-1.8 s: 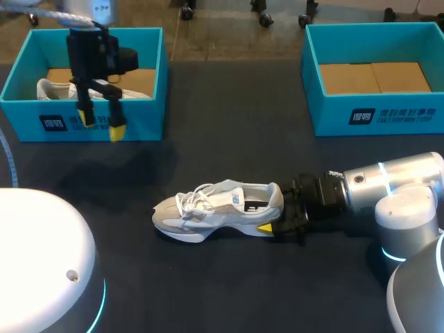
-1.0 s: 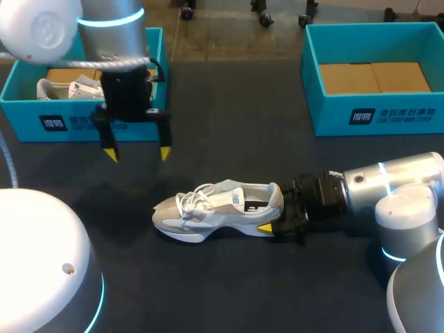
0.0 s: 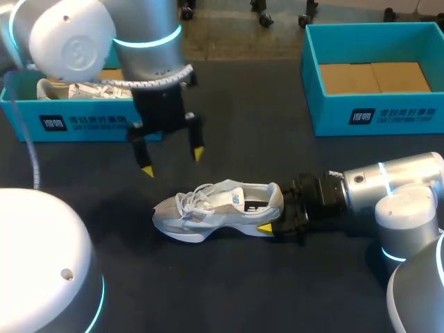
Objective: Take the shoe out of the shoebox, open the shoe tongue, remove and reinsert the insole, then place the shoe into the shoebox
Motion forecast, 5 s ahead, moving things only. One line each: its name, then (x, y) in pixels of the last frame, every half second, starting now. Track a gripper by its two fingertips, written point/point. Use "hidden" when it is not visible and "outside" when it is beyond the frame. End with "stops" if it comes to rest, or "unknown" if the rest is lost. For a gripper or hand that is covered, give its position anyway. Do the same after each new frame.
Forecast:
robot's left gripper: (155, 173)/(194, 159) (177, 174)/(218, 174) (199, 180)/(239, 181) (211, 189)/(249, 192) (212, 194)/(246, 200) (205, 197)/(238, 205) (213, 197)/(233, 202) (223, 194)/(229, 196) (211, 188)/(213, 188) (176, 196)/(178, 196) (164, 208)/(166, 208)

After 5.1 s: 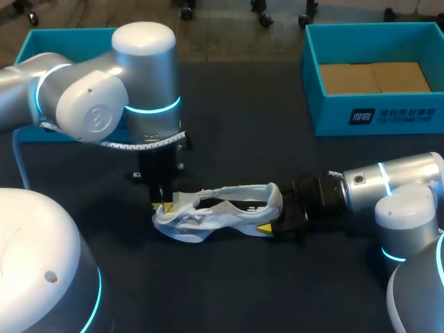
robot's left gripper: (162, 210)/(163, 210) (153, 195)/(179, 195) (162, 175)/(199, 178) (194, 153)/(219, 159) (222, 147)/(223, 148) (233, 156)/(234, 157) (239, 168)/(239, 169) (243, 190)/(243, 190) (245, 199)/(245, 199) (240, 212)/(240, 213) (234, 217)/(234, 217)

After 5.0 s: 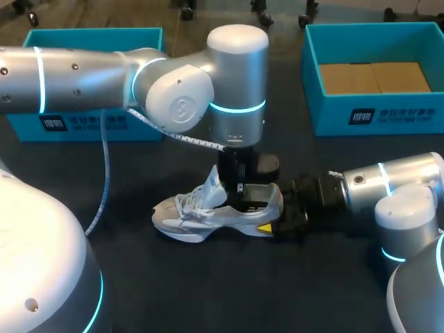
blue and black insole: (220, 214) (220, 215) (220, 215) (220, 214) (220, 212) (221, 209) (221, 205) (222, 201) (225, 198) (230, 196) (237, 199)
robot's left gripper: (234, 217)/(234, 217) (235, 213)/(234, 225) (235, 210)/(236, 223) (237, 209)/(237, 212) (237, 205)/(237, 206) (234, 195)/(234, 196) (231, 188)/(231, 189) (232, 183)/(232, 184) (234, 181)/(234, 182) (241, 182)/(241, 183) (251, 177)/(256, 192)

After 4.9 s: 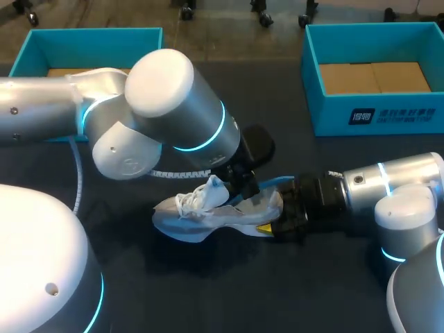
blue and black insole: (237, 199) (237, 199) (237, 199) (237, 199) (237, 199) (237, 198) (249, 189) (269, 172) (279, 154) (275, 133) (267, 114)
robot's left gripper: (251, 178)/(256, 191) (245, 179)/(250, 196) (247, 184)/(254, 203) (256, 185)/(263, 201) (254, 183)/(261, 199) (257, 185)/(259, 190) (274, 179)/(275, 181) (296, 160)/(297, 162) (310, 134)/(311, 136) (298, 120)/(299, 122) (287, 95)/(287, 96)

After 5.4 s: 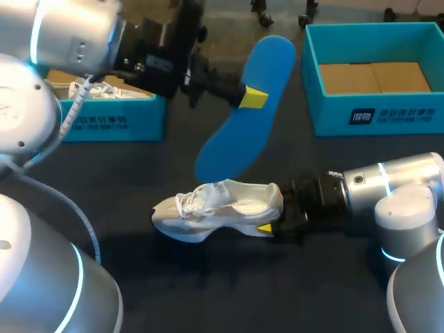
blue and black insole: (245, 113) (223, 104) (213, 105) (203, 105) stops
robot's left gripper: (265, 98)/(266, 100) (239, 88)/(239, 90) (219, 88)/(219, 89) stops
robot's right gripper: (257, 229)/(255, 202) (257, 229)/(255, 202) (257, 229)/(255, 202) (265, 230)/(262, 200) (272, 219)/(272, 192) (267, 209)/(270, 186) (263, 209)/(269, 185) (259, 209)/(267, 185) (250, 198)/(257, 172) (244, 197)/(250, 172) (241, 203)/(245, 187)

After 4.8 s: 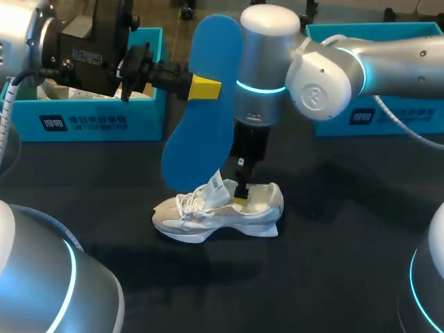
white sneaker: (218, 212) (217, 211) (215, 206) (221, 204) (226, 202) (228, 201) (230, 203) stops
blue and black insole: (203, 105) (203, 105) (203, 105) (203, 105) (203, 105) (203, 105) (203, 105) (203, 105) (205, 97) (206, 89) (206, 91)
robot's left gripper: (219, 88)/(219, 90) (219, 88)/(219, 90) (219, 88)/(219, 90) (219, 89)/(219, 90) (219, 89)/(219, 90) (219, 89)/(219, 90) (219, 89)/(219, 90) (219, 89)/(219, 90) (219, 89)/(219, 90) (219, 78)/(219, 80) (213, 89)/(213, 91)
robot's right gripper: (241, 204)/(246, 182) (243, 199)/(244, 195) (241, 193)/(242, 192) (246, 202)/(247, 201) (246, 204)/(248, 204) (248, 210)/(250, 210) (249, 220)/(253, 220) (235, 206)/(265, 205) (251, 194)/(282, 190) (268, 158)/(293, 164) (283, 152)/(304, 160)

